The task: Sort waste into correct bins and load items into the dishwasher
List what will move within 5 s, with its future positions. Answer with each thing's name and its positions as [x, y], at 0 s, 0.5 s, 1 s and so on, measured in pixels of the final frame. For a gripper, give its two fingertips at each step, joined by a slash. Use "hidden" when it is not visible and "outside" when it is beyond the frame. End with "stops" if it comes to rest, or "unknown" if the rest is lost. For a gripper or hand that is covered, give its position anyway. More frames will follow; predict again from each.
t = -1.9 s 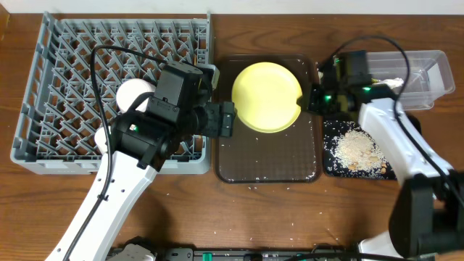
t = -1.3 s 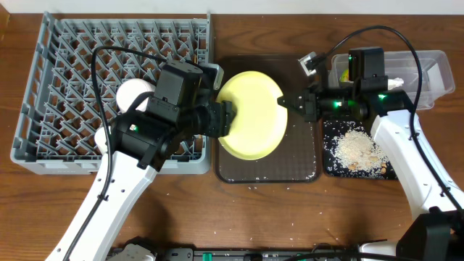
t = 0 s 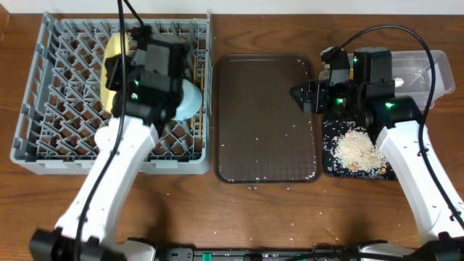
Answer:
yellow plate: [116, 73] hidden hidden hidden hidden hidden [89, 78] stops
robot's left gripper: [108, 62]/[111, 63] [79, 65]/[82, 66] [89, 68]/[93, 69] [84, 66]/[88, 67] [96, 64]/[99, 65] [86, 59]/[116, 68] [114, 62]/[131, 66] [125, 84]/[144, 84] [113, 117]/[156, 120] [109, 118]/[157, 120] [90, 110]/[141, 109]
robot's right gripper: [291, 91]/[313, 89] [291, 92]/[314, 90] [290, 93]/[314, 92] [290, 94]/[314, 92] [290, 94]/[314, 92] [290, 95]/[315, 93] [291, 95]/[314, 94] [293, 91]/[321, 87] [299, 94]/[333, 84] [299, 104]/[332, 95] [299, 104]/[333, 96]

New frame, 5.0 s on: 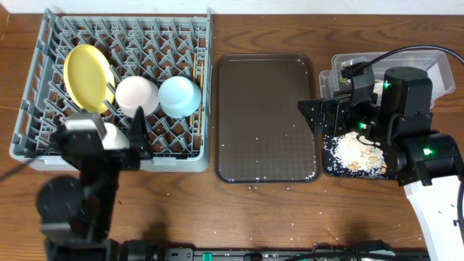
robot's left gripper: [90, 110]/[141, 109] [114, 143]/[157, 143] [128, 146]/[167, 146] stops
robot's right gripper: [299, 104]/[333, 96] [299, 104]/[332, 96] [299, 104]/[333, 96] [299, 104]/[332, 96] [299, 104]/[333, 96] [310, 90]/[349, 78] [332, 138]/[373, 130] [338, 149]/[379, 146] stops

